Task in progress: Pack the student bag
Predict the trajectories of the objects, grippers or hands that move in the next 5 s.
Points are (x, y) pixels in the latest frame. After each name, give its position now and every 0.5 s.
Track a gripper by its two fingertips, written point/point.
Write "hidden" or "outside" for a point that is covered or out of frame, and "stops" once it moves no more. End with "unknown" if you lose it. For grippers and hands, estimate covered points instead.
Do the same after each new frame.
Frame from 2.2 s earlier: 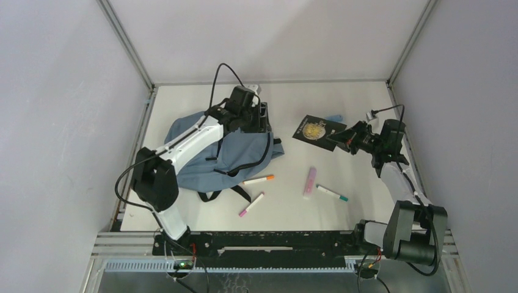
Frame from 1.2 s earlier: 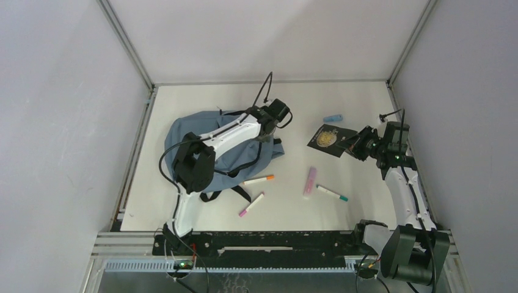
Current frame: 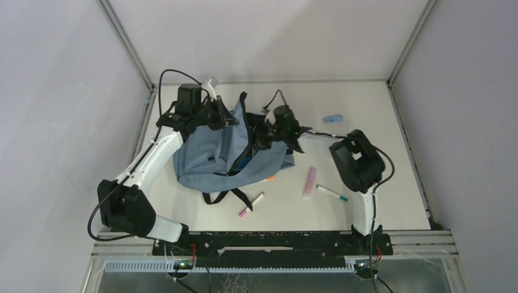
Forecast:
pink highlighter: (309, 182) (309, 182) (309, 182) (309, 182) (309, 182) (307, 182) (302, 182) (299, 179) (280, 160) (240, 134) (231, 139)
robot's left gripper: (239, 122)/(239, 122) (237, 121)/(237, 121) (238, 120)/(238, 120) (256, 132)/(269, 133) (210, 140)/(223, 137) (210, 144)/(225, 141) (219, 149)/(232, 148) (224, 145)/(224, 145) (220, 132)/(220, 132) (223, 135)/(223, 135) (221, 136)/(221, 136)
robot's right gripper: (241, 146)/(243, 147) (242, 144)/(257, 149) (262, 134)/(279, 139) (309, 146)/(329, 153) (300, 172)/(315, 176) (304, 178)/(314, 180) (301, 176)/(305, 177) (299, 176)/(303, 177) (284, 154)/(288, 155) (235, 128)/(239, 130) (228, 136)/(232, 137)

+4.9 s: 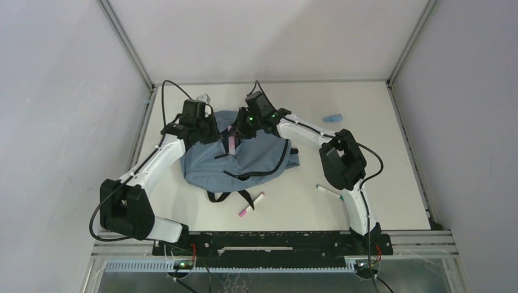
blue backpack: (236, 151) (236, 151) (236, 151) (236, 151) (238, 147) (244, 134) (244, 136) stops
pink highlighter: (231, 139) (227, 140) (227, 141) (227, 141) (230, 135) (235, 121) (236, 125) stops
white marker with teal cap: (332, 193) (332, 193) (332, 193) (332, 193) (332, 193) (332, 193) (332, 193) (316, 194) (316, 195) (313, 200) (299, 200)
robot's left gripper: (221, 137)/(221, 137) (223, 135)/(223, 135) (223, 136)/(223, 136) (224, 137)/(224, 137) (228, 132)/(228, 132) (231, 116)/(231, 116) (233, 121)/(233, 121) stops
robot's right gripper: (228, 136)/(232, 137) (224, 136)/(228, 137) (227, 137)/(237, 140) (280, 141)/(293, 144) (321, 182)/(341, 188) (317, 189)/(337, 194) (315, 189)/(336, 193) (296, 188)/(317, 189) (299, 193)/(320, 192) (301, 197)/(312, 196) (300, 191)/(300, 191)

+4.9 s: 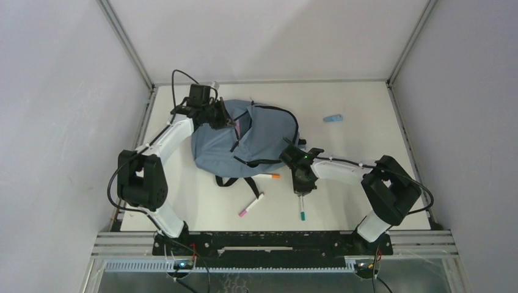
white marker with teal cap: (302, 203) (276, 171) (250, 139) (241, 132) (239, 132) (238, 131) stops
white marker with orange cap: (264, 176) (265, 176) (265, 176) (265, 176) (265, 176) (265, 176) (265, 176) (266, 176) (271, 180) (277, 178) (270, 149)
robot's right gripper: (301, 194)/(301, 194) (278, 132)/(278, 132) (249, 116)/(249, 116) (237, 124)/(243, 126) (247, 122)/(258, 125) (267, 177)/(282, 173) (268, 182)/(284, 174) (265, 179)/(279, 170) (267, 180)/(267, 180) (289, 193)/(289, 193) (286, 159)/(286, 159)

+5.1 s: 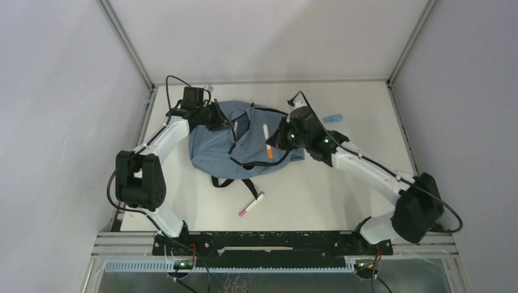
white marker with orange cap: (268, 141) (248, 130) (240, 130) stops
white marker with pink cap: (252, 204) (252, 204) (252, 204) (252, 204) (252, 204) (252, 204) (252, 203) (256, 198) (268, 185) (254, 134) (245, 131)
robot's right gripper: (269, 142)/(269, 142) (247, 129)/(247, 129) (235, 117)/(244, 123) (255, 151)/(265, 150) (246, 205)/(253, 193) (247, 214)/(251, 200) (246, 210)/(250, 198) (252, 197)/(252, 197) (266, 182)/(266, 182) (256, 125)/(256, 125) (247, 127)/(247, 127)

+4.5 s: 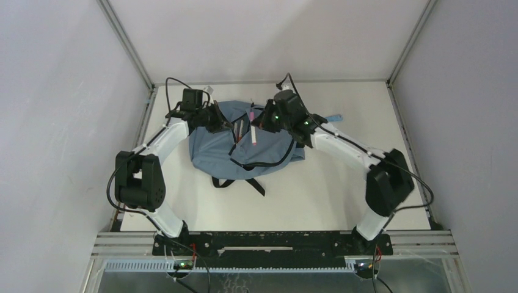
white marker with pink cap: (253, 130) (244, 131) stops
small light blue eraser: (333, 118) (333, 118) (333, 118) hidden (333, 118) (333, 118) (330, 127) (295, 132) (260, 131) (246, 132) (241, 132)
robot's right gripper: (254, 124)/(254, 124) (246, 126)/(246, 126) (237, 121)/(247, 126) (299, 94)/(313, 103) (332, 111)/(343, 122) (329, 114)/(338, 124) (335, 131)/(335, 131) (296, 126)/(296, 126) (251, 126)/(251, 126) (240, 128)/(248, 129) (247, 128)/(261, 131)

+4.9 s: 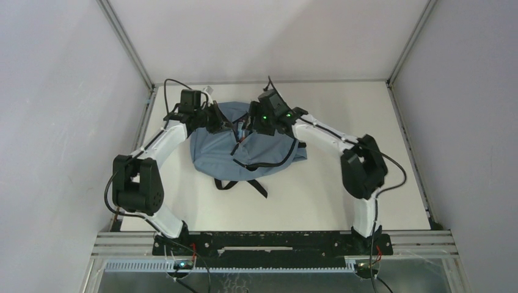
blue backpack: (244, 141) (245, 142) (245, 143) (245, 143) (245, 143) (245, 143) (245, 143) (245, 143) (246, 143) (250, 144) (253, 148)
robot's left gripper: (234, 127)/(234, 127) (234, 129)/(236, 128) (246, 128)/(252, 129) (236, 163)/(245, 162) (236, 166)/(243, 164) (251, 167)/(251, 167) (239, 164)/(253, 164) (238, 160)/(246, 159) (250, 159)/(250, 159) (267, 166)/(267, 166) (279, 156)/(286, 159)
robot's right gripper: (244, 128)/(257, 131) (292, 146)/(306, 150) (296, 159)/(309, 163) (285, 165)/(297, 167) (283, 166)/(295, 169) (282, 168)/(294, 170) (283, 168)/(295, 171) (283, 168)/(295, 171) (283, 168)/(295, 171) (289, 165)/(301, 169) (297, 162)/(309, 168)

